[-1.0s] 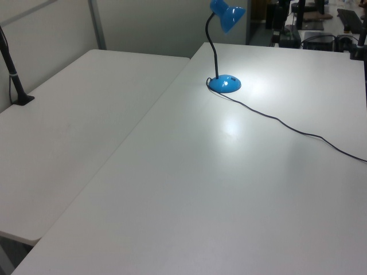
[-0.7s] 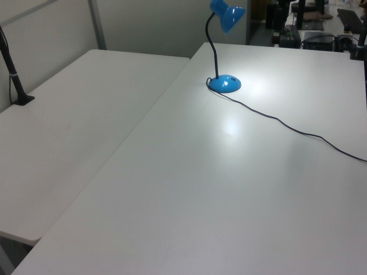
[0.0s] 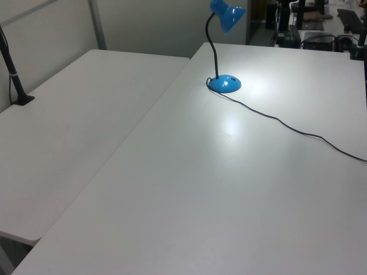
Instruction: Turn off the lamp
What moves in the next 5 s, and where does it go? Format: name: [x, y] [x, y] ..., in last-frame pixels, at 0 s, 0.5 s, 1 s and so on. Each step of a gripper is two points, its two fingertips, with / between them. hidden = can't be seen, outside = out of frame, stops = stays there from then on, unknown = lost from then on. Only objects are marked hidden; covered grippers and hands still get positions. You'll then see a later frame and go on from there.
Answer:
gripper: [278, 34]/[278, 44] [288, 25]/[292, 35] [276, 45]/[275, 47] [256, 62]/[256, 62] [241, 69]/[241, 69] [230, 76]/[230, 76] [231, 74]/[230, 74] [234, 78]/[234, 78] [236, 78]/[236, 78] [237, 79]/[236, 79] [259, 79]/[258, 83]

